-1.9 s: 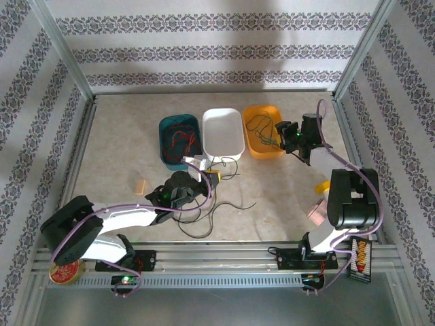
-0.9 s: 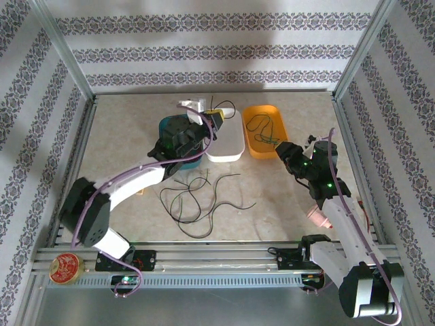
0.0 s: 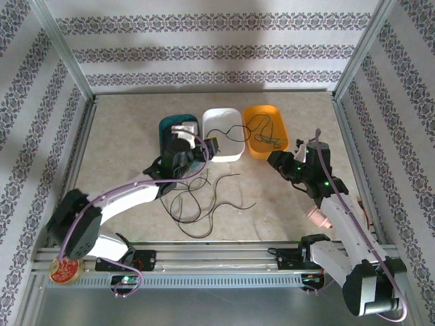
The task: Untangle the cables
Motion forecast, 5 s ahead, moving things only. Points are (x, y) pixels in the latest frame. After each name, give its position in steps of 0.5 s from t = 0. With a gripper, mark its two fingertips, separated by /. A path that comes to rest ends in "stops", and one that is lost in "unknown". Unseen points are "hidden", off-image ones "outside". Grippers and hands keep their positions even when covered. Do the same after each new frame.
black cable: (232, 134) (231, 135) (230, 135) (230, 135) (229, 135) (221, 137) stops
robot's left gripper: (194, 136)/(213, 138) (150, 171)/(171, 165) (141, 176)/(161, 169) (140, 176)/(160, 169) (139, 176)/(160, 168) (141, 177)/(162, 170) (146, 179)/(166, 174) (156, 184)/(178, 185) (164, 184)/(185, 189) (174, 189)/(190, 193) (173, 194)/(185, 198)
robot's right gripper: (267, 158)/(272, 163) (256, 148)/(261, 152) (247, 129)/(253, 133) (248, 133)/(252, 136) (250, 134)/(250, 134) (235, 137)/(235, 137) (230, 138)/(237, 141) (248, 153)/(256, 156) (251, 154)/(259, 158) stops

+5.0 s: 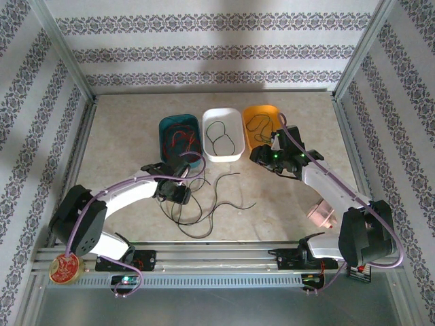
black cable: (187, 199) (188, 197) (196, 182) (208, 171) (215, 171) (218, 174) (218, 175) stops
black cable: (197, 198) (198, 196) (201, 178) (210, 156) (216, 150) (218, 152) (219, 153) (217, 157) (214, 156) stops
black cable: (210, 216) (210, 215) (211, 210) stops
robot's left gripper: (173, 194)/(185, 198) (183, 193)/(183, 193) (188, 155)/(188, 155) (206, 122)/(206, 122) (216, 116)/(216, 116) (224, 124)/(224, 124) (226, 126)/(226, 126) (224, 129)/(224, 129) (220, 127)/(220, 127) stops
robot's right gripper: (252, 157)/(259, 161) (253, 159)/(260, 164) (255, 158)/(262, 163) (258, 159)/(265, 164) (238, 161)/(247, 163) (215, 162)/(224, 162) (210, 162)/(218, 163) (214, 165)/(215, 166) (217, 169)/(224, 169) (212, 174)/(218, 175) (207, 169)/(213, 170)

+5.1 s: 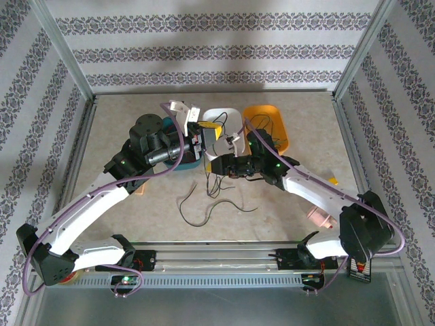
black cable: (215, 177) (223, 166) (232, 154) (250, 137) (260, 112) (258, 104) (237, 114) (225, 131) (222, 134) stops
black cable: (213, 156) (207, 154) (204, 155) (213, 169) (214, 185) (213, 192) (213, 192) (213, 192) (213, 191) (214, 185) (216, 143)
robot's left gripper: (220, 128)/(220, 128) (219, 126)/(219, 126) (189, 127)/(189, 127) (184, 150)/(184, 150) (181, 175)/(181, 175) (179, 180)/(179, 180) (181, 177)/(181, 177) (182, 177)/(182, 177) (183, 175)/(183, 175) (186, 160)/(186, 160) (209, 121)/(209, 121)
robot's right gripper: (207, 169)/(212, 170) (208, 167)/(208, 167) (247, 143)/(248, 144) (261, 115)/(261, 115) (271, 88)/(271, 88) (262, 79)/(262, 79) (236, 83)/(236, 84) (226, 113)/(226, 113) (226, 133)/(228, 134) (235, 123)/(247, 126) (259, 142)/(273, 146)

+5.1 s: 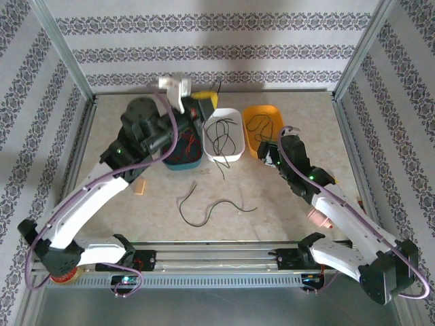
black cable: (216, 132) (237, 97) (235, 114) (232, 79) (221, 109) (224, 129) (224, 134) stops
black cable: (211, 207) (211, 207) (211, 207) (211, 207) (211, 207) (211, 207) (211, 207) (211, 207) (211, 207) (213, 198) (233, 135)
robot's left gripper: (215, 97)/(215, 97) (239, 61)/(239, 61) (233, 84)/(233, 84) (233, 40)/(233, 40) (228, 81)/(228, 81) (230, 112)/(230, 112) (222, 118)/(236, 121) (197, 114)/(218, 118) (186, 150)/(207, 151) (185, 147)/(206, 147) (177, 145)/(199, 144)
robot's right gripper: (263, 145)/(276, 149) (269, 152)/(282, 156) (271, 155)/(285, 158) (271, 157)/(284, 160) (270, 159)/(283, 162) (270, 161)/(283, 163) (270, 162)/(283, 165) (256, 182)/(269, 182) (249, 210)/(257, 209) (250, 188)/(250, 188) (257, 107)/(257, 107)

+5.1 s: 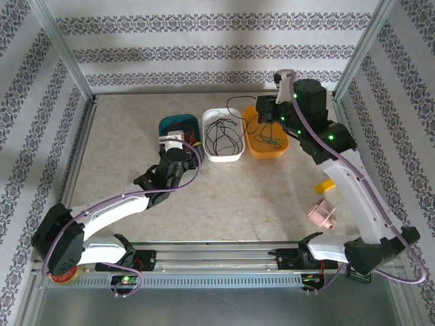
black cable: (237, 122) (233, 124) (234, 129) (229, 133) (226, 136) stops
robot's left gripper: (176, 146)/(197, 144) (172, 147)/(194, 146) (171, 149)/(193, 147) (170, 149)/(192, 147) (167, 149)/(189, 147) (159, 150)/(182, 146) (117, 165)/(143, 154) (99, 184)/(123, 176) (112, 157)/(136, 154) (124, 153)/(147, 151) (124, 152)/(147, 151)
robot's right gripper: (258, 99)/(258, 99) (255, 101)/(255, 101) (266, 97)/(266, 97) (235, 122)/(235, 122) (229, 136)/(231, 135) (232, 132)/(246, 132) (281, 135)/(306, 139) (295, 156)/(319, 162) (289, 149)/(312, 152) stops

